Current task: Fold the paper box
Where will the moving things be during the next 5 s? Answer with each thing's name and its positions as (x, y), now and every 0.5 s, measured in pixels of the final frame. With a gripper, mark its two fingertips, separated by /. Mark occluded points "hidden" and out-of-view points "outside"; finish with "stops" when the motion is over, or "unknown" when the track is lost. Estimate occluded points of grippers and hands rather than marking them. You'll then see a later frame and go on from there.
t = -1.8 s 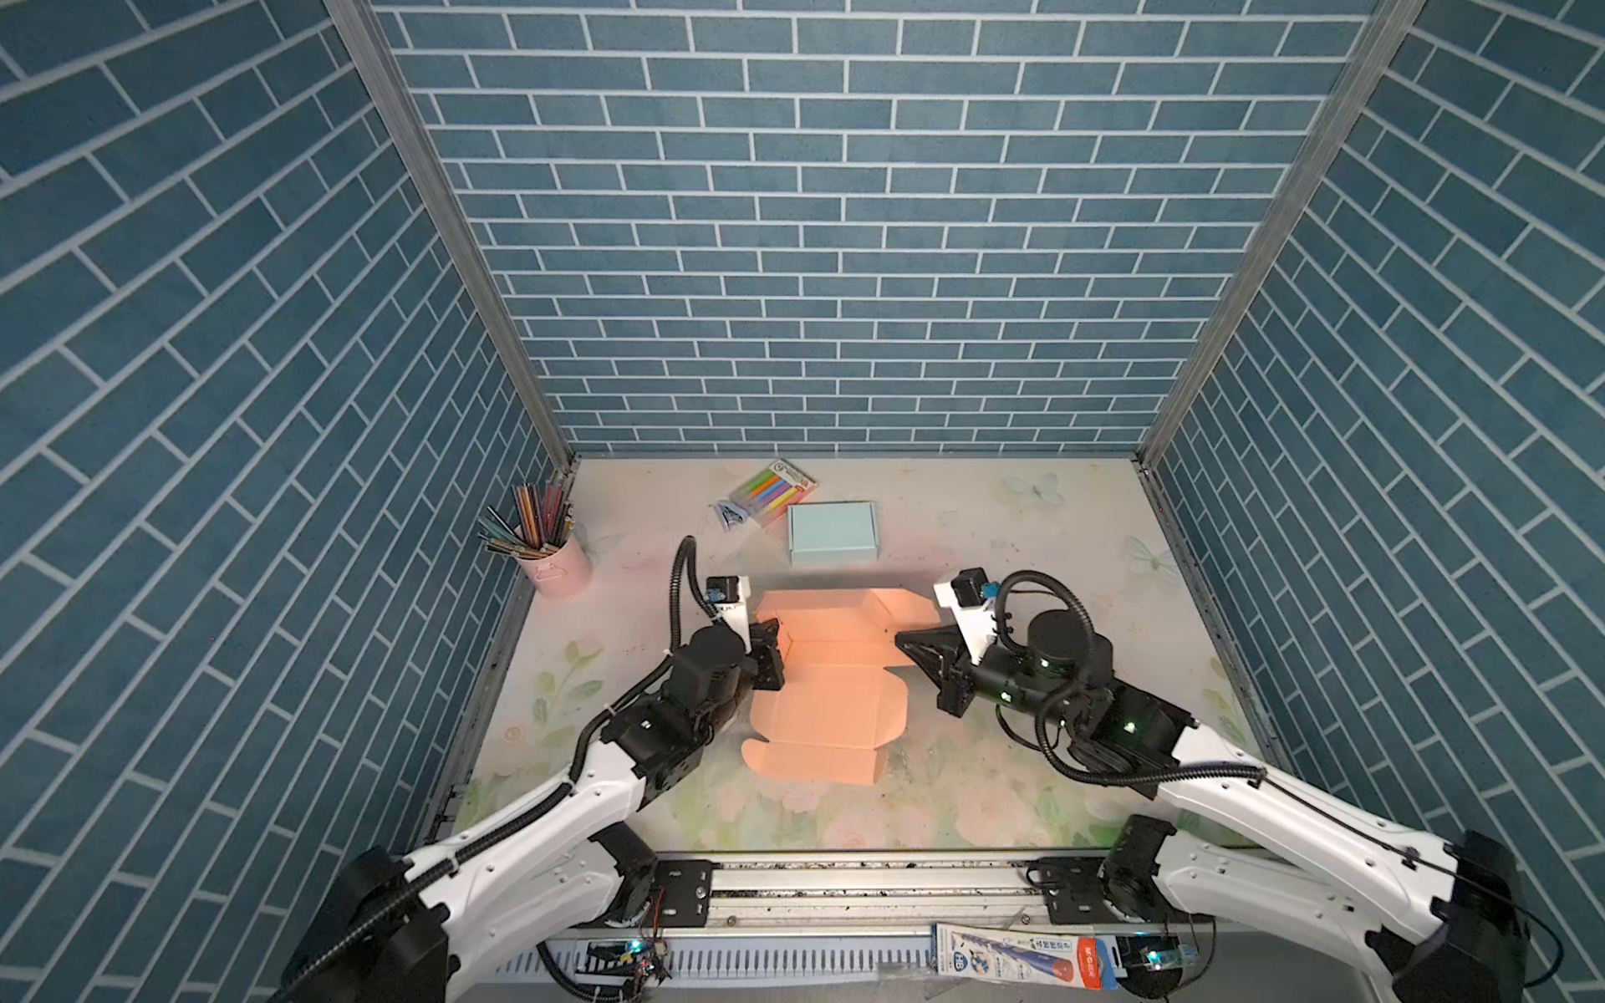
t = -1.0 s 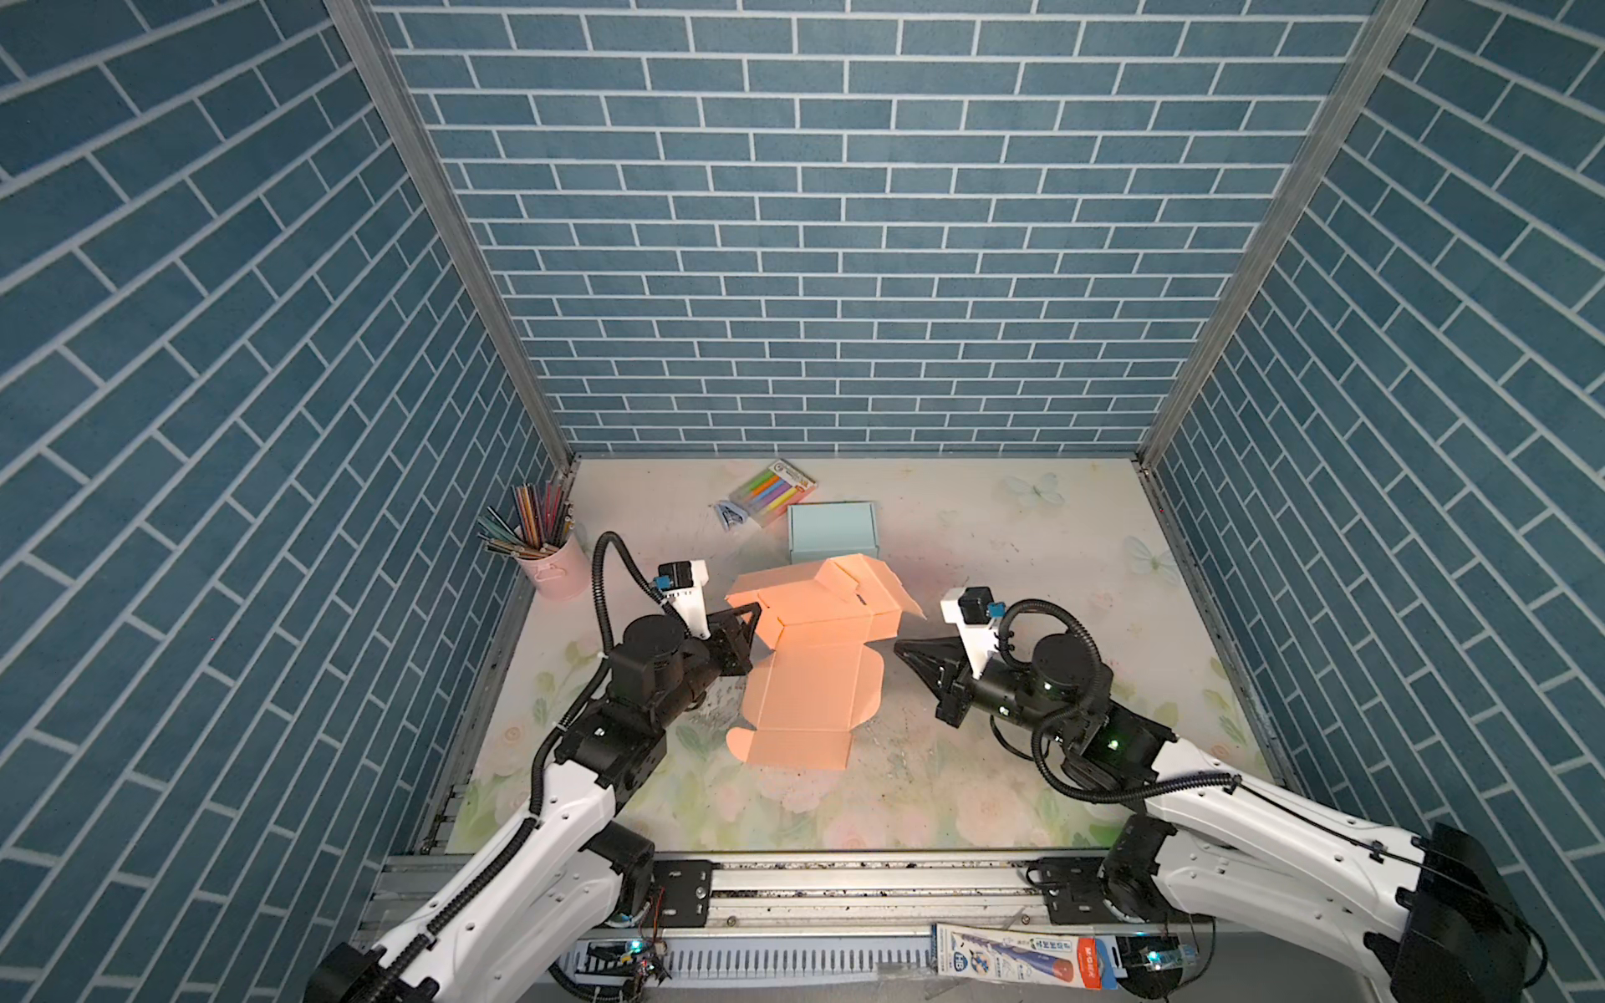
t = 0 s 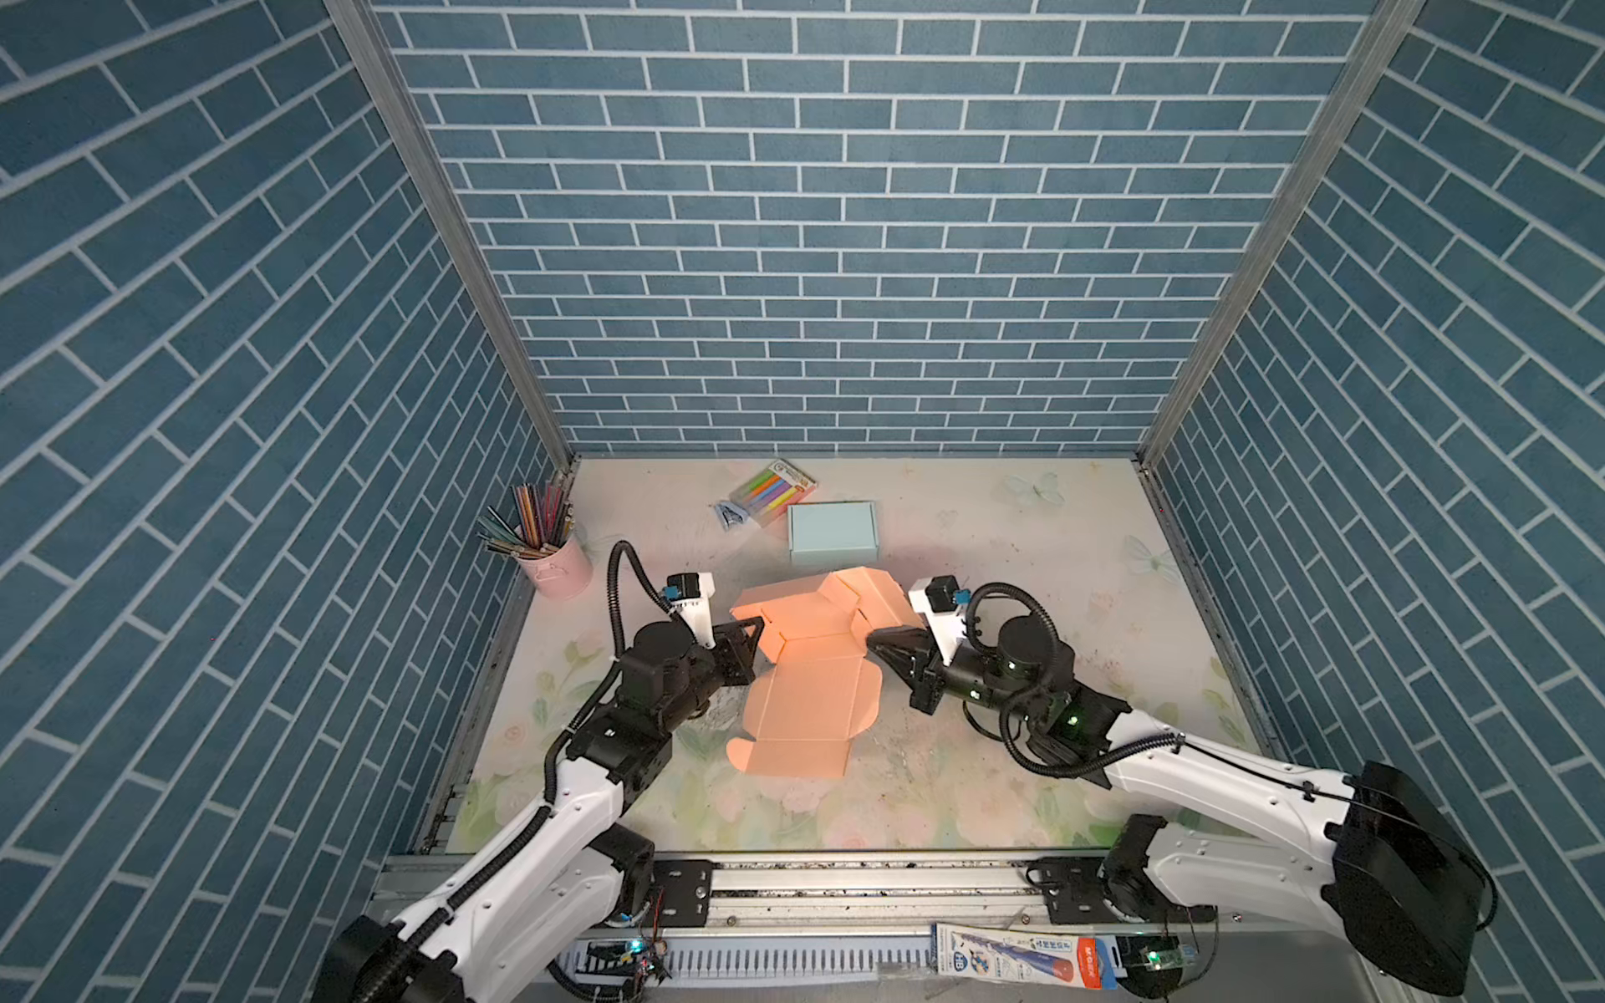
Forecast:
robot's right gripper: (868, 641)/(869, 640) (872, 655)/(879, 646) (937, 604)/(952, 589) (891, 650)/(899, 629) (870, 651)/(876, 631) (847, 649)/(856, 631) (833, 639)/(847, 622) (827, 622)/(845, 607) (836, 613)/(854, 599) (848, 599)/(856, 593) (854, 592)/(860, 587)

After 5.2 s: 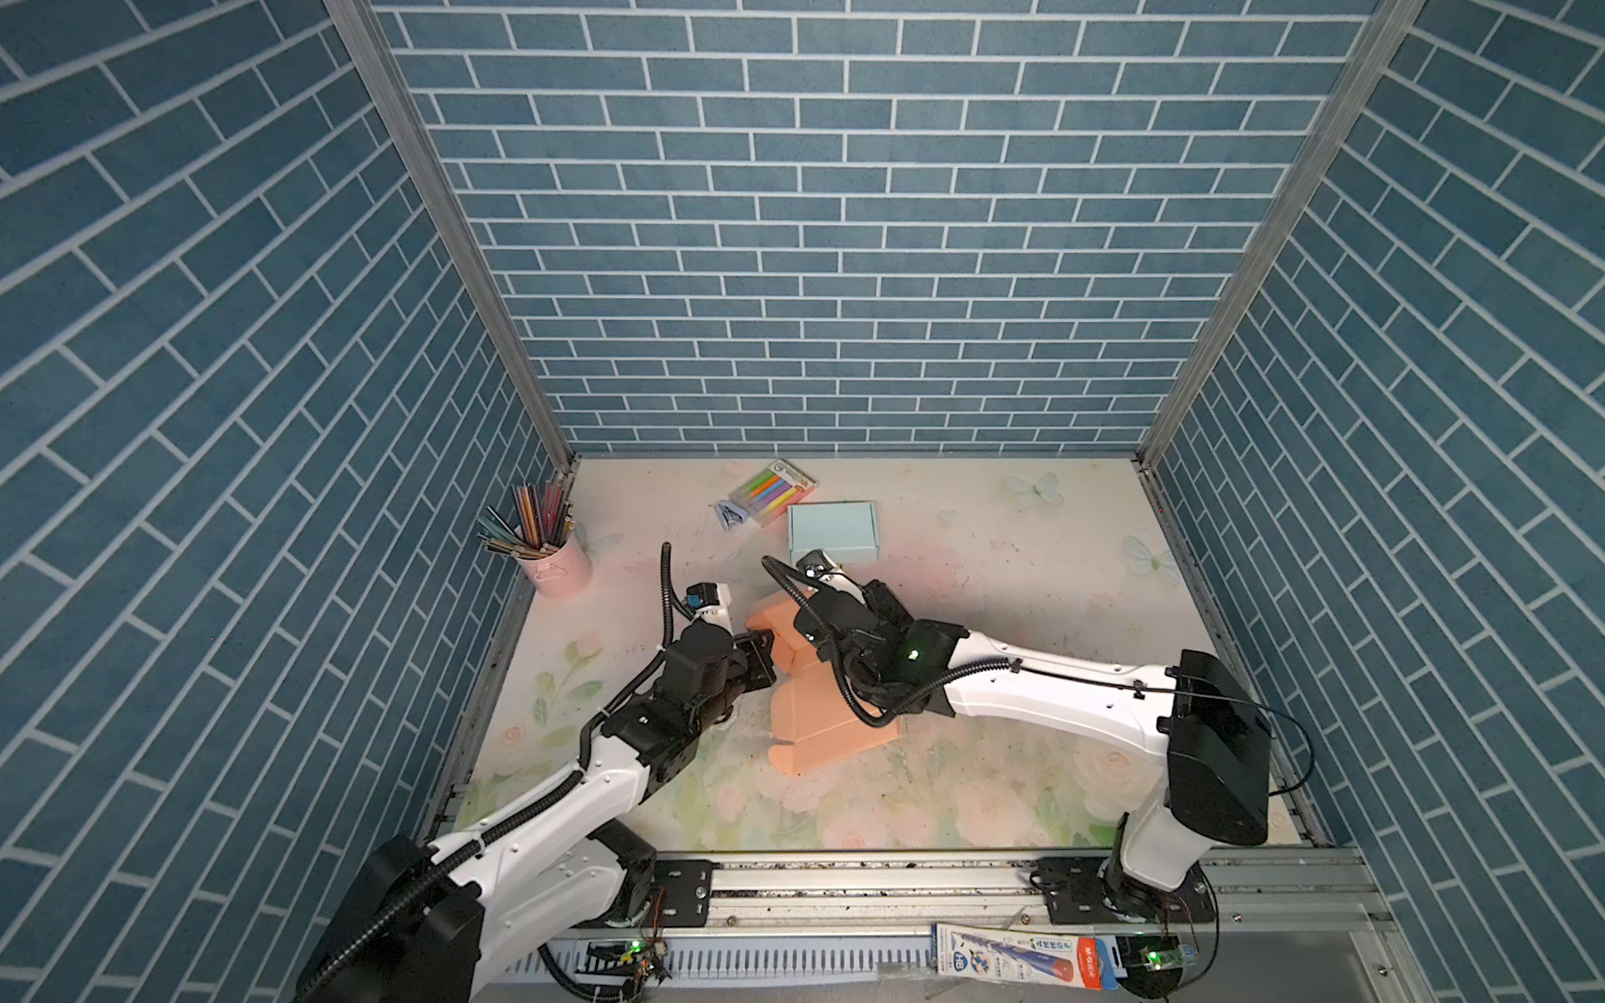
salmon pink paper box: (820, 682) (829, 677) (837, 669) (840, 667) (836, 671) (836, 678) (849, 698) (877, 739) (877, 751) (870, 755) (856, 762)
robot's left gripper: (770, 636)/(773, 635) (780, 630)/(783, 629) (788, 625)/(790, 624) (791, 625)/(794, 624) (791, 626)/(794, 625) (789, 627)/(792, 626) (813, 630)/(816, 630) (858, 656)/(861, 658) (860, 660)/(864, 662) (853, 665)/(857, 669) (840, 676)/(845, 679)
robot's right gripper: (857, 590)/(862, 586) (871, 585)/(878, 580) (878, 574)/(883, 571) (881, 570)/(884, 568) (877, 580)/(885, 575) (866, 620)/(902, 595) (928, 586)/(965, 554) (913, 630)/(933, 624) (884, 660)/(894, 651) (892, 660)/(907, 651) (891, 675)/(910, 653)

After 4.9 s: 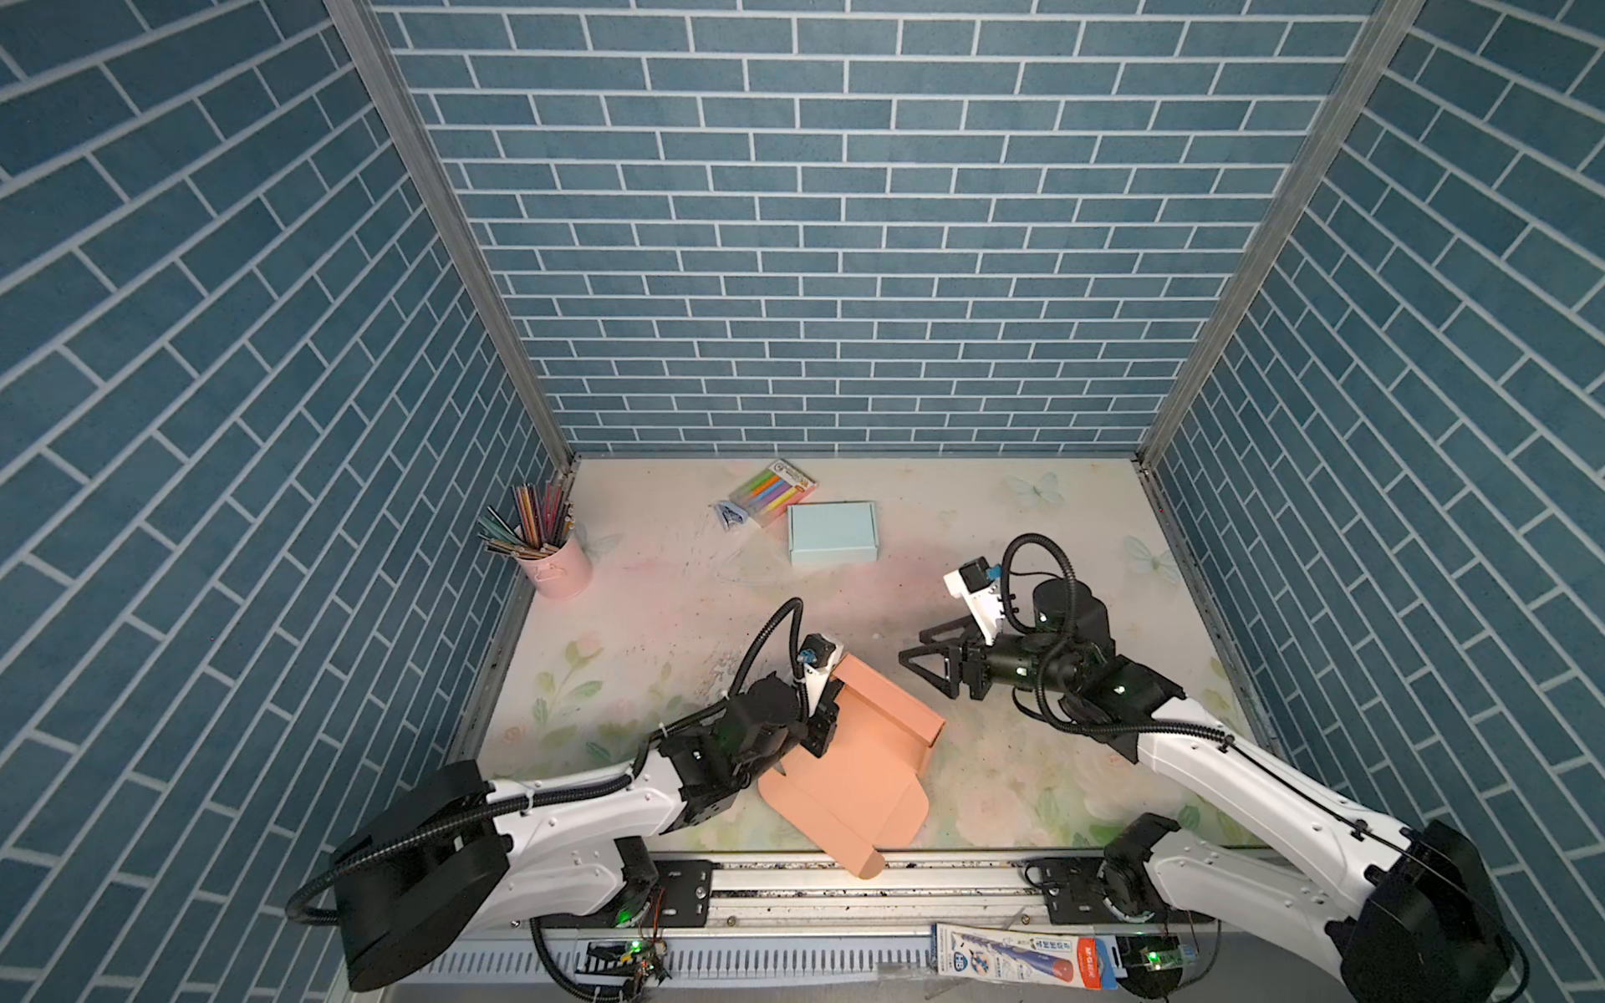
salmon pink paper box: (855, 762) (858, 763) (860, 763) (864, 752) (871, 734) (879, 716) (881, 700) (877, 687) (874, 673) (860, 662) (853, 676)
robot's left gripper: (839, 677)/(844, 681) (843, 677)/(848, 681) (843, 684)/(851, 689) (834, 684)/(856, 699) (820, 665)/(859, 681) (768, 684)/(810, 683) (801, 728)/(829, 724) (827, 707)/(836, 706) (812, 684)/(813, 684) (815, 642)/(817, 643) (818, 655)/(820, 656)
robot's right gripper: (901, 656)/(920, 637) (879, 697)/(901, 675) (871, 704)/(898, 681) (879, 698)/(905, 677) (911, 684)/(936, 672) (919, 676)/(943, 668) (919, 680)/(943, 673) (919, 679)/(942, 672) (924, 685)/(954, 668) (927, 682)/(960, 658) (918, 648)/(941, 603)

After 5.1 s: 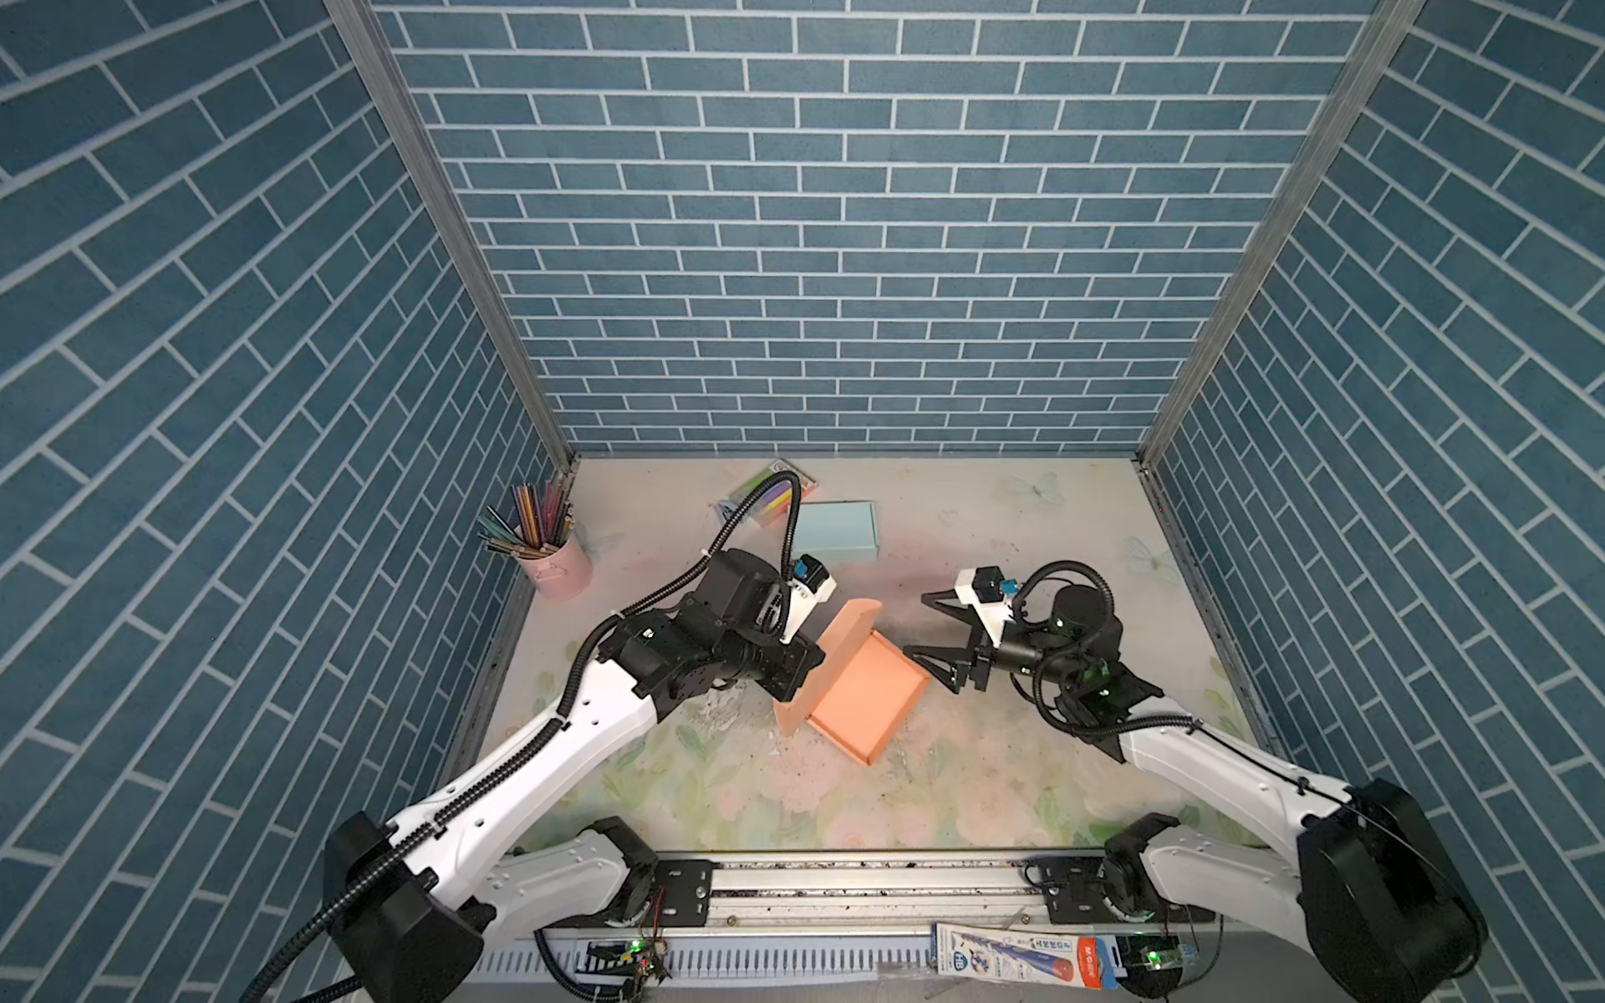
robot's left gripper: (821, 657)/(822, 657) (825, 657)/(826, 658) (824, 661)/(825, 662) (823, 661)/(824, 662) (814, 648)/(828, 661) (773, 651)/(819, 674) (774, 677)/(814, 686) (790, 672)/(811, 677) (798, 674)/(802, 675) (798, 663)/(799, 663) (789, 648)/(790, 648)
robot's right gripper: (906, 646)/(924, 599) (882, 634)/(886, 592) (874, 637)/(877, 607) (874, 632)/(876, 618) (875, 627)/(875, 626) (895, 630)/(895, 628) (904, 626)/(904, 625) (907, 623)/(907, 621) (908, 619)/(909, 618) (906, 616)/(907, 615) (890, 613)/(891, 611)

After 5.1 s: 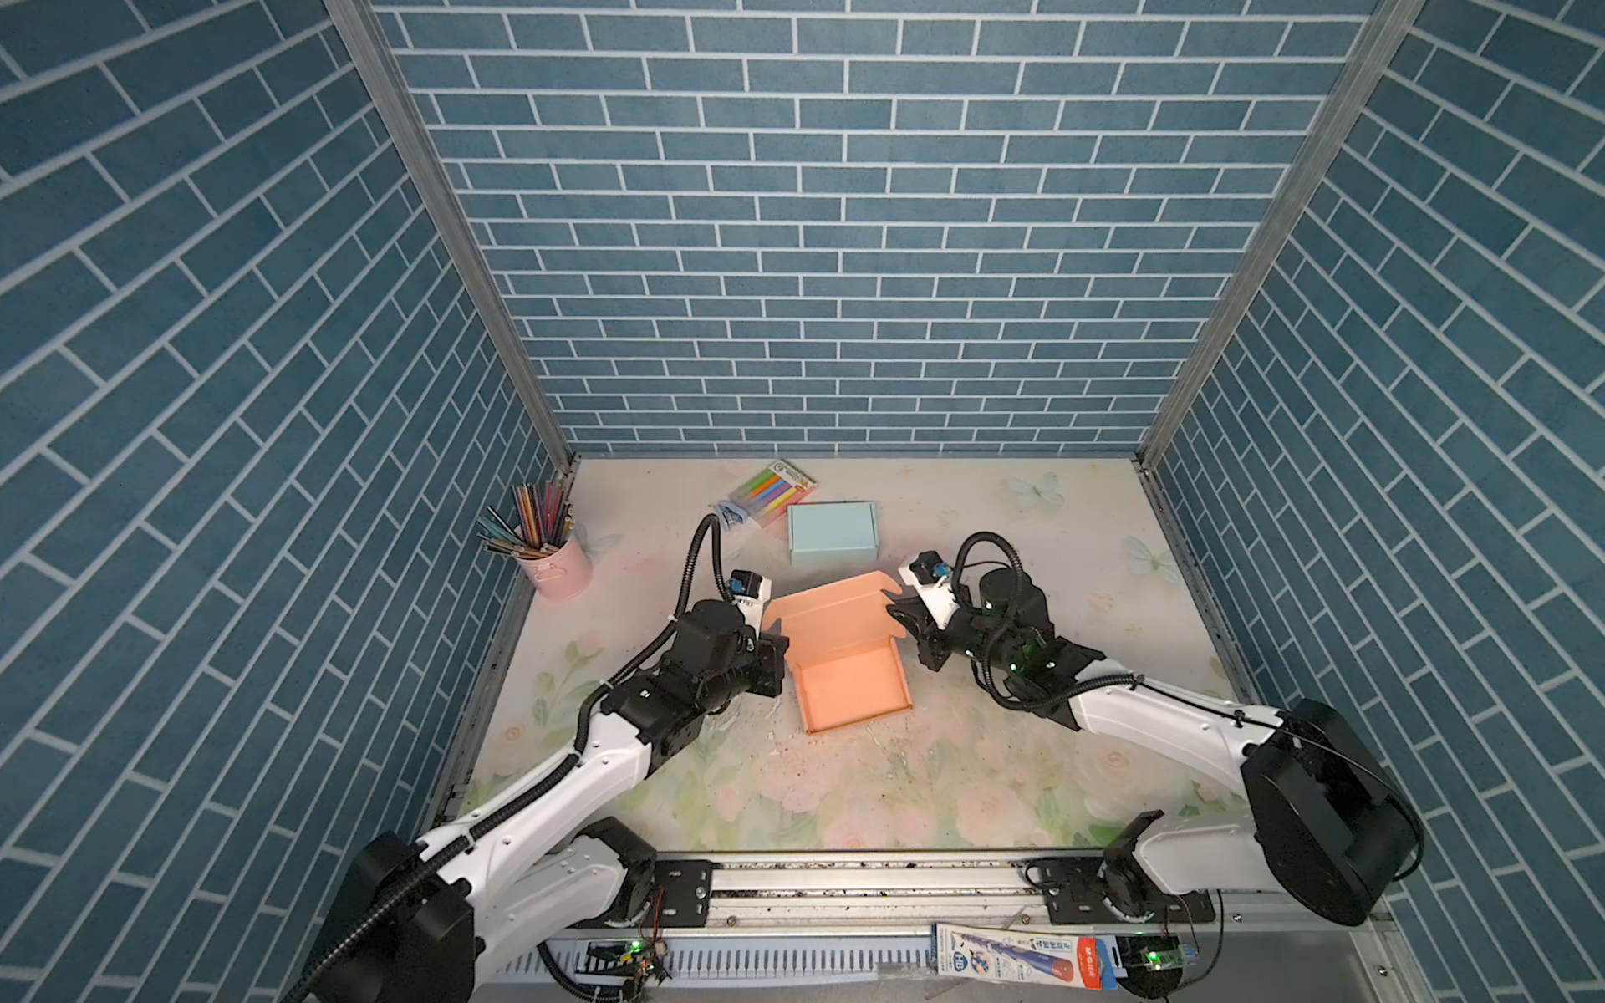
robot's left gripper: (788, 642)/(789, 642) (786, 633)/(787, 633) (785, 626)/(785, 626) (796, 634)/(796, 634) (807, 645)/(808, 645) (807, 648)/(812, 650) (799, 666)/(804, 667) (796, 676)/(801, 678) (772, 689)/(824, 708) (772, 619)/(829, 633) (773, 596)/(818, 601)
robot's right gripper: (887, 609)/(889, 607) (878, 617)/(885, 610) (873, 618)/(881, 610) (878, 622)/(888, 614) (887, 630)/(898, 622) (891, 648)/(902, 640) (886, 666)/(897, 657) (901, 697)/(925, 677) (915, 689)/(941, 665) (889, 606)/(922, 581) (888, 593)/(918, 577)

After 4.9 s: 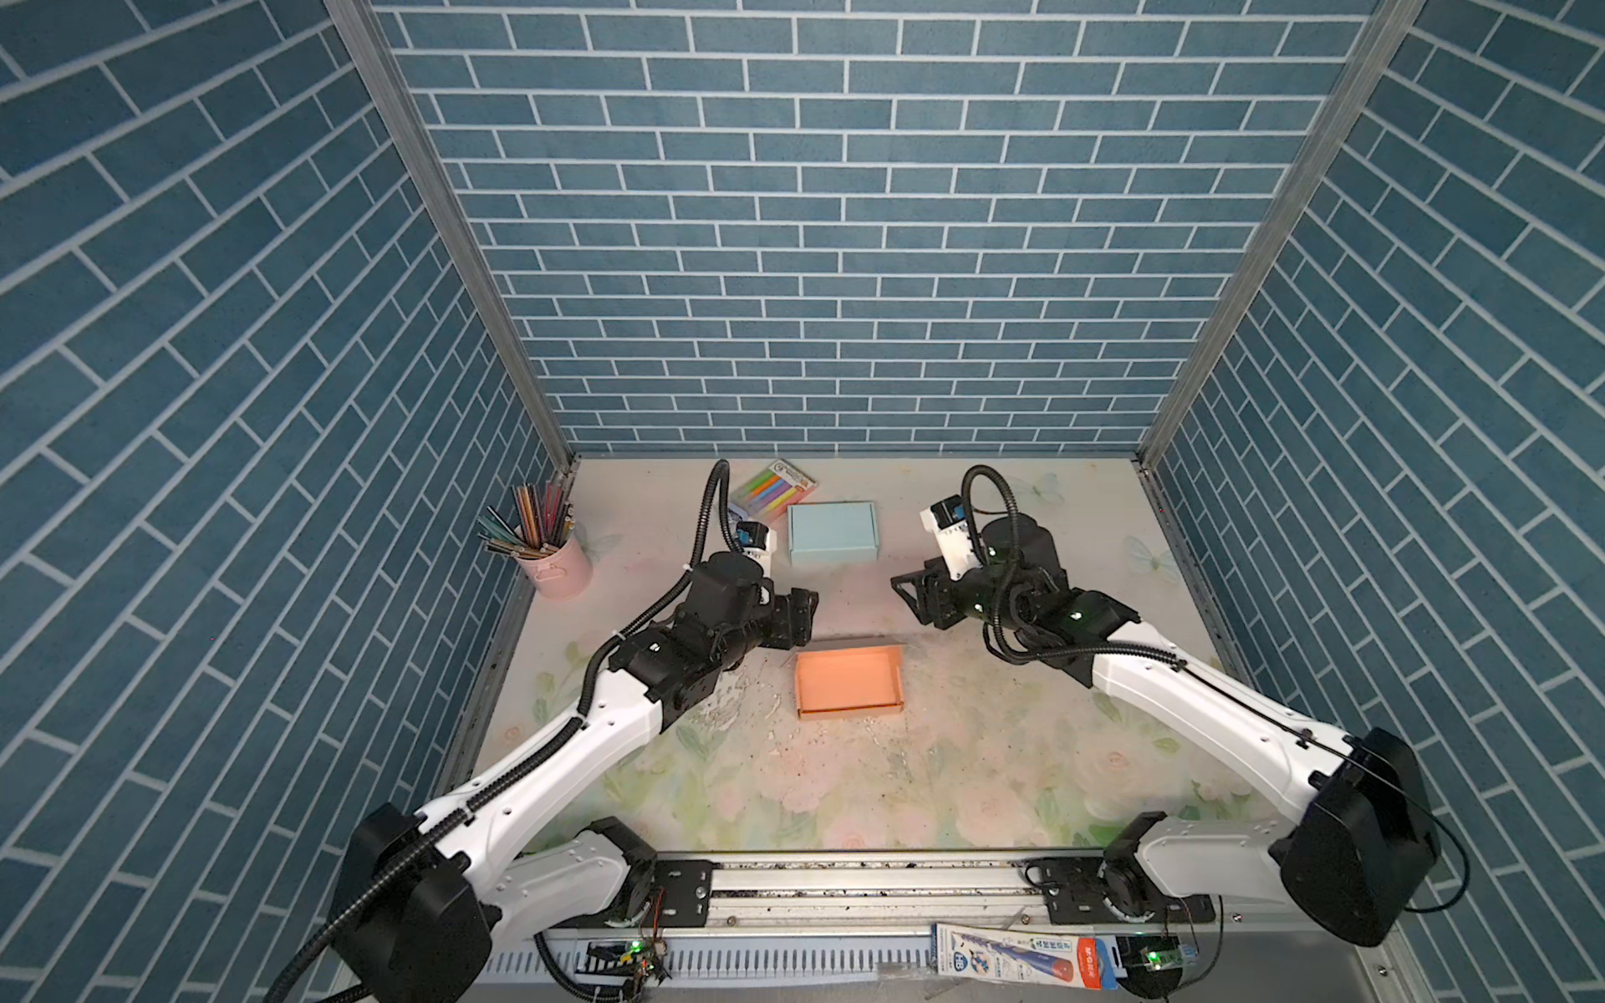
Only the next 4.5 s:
robot's left gripper: (767, 592)/(815, 596) (781, 626)/(815, 630) (784, 660)/(813, 662) (791, 670)/(814, 672) (793, 681)/(813, 683) (798, 681)/(814, 683) (805, 674)/(820, 675) (802, 666)/(827, 668) (796, 673)/(829, 677) (799, 709)/(836, 716)
robot's right gripper: (892, 582)/(924, 566) (879, 617)/(905, 602) (889, 668)/(914, 654) (887, 684)/(910, 670) (887, 688)/(910, 676) (888, 689)/(903, 681) (893, 684)/(909, 676) (894, 673)/(917, 663) (903, 687)/(934, 673) (898, 719)/(933, 703)

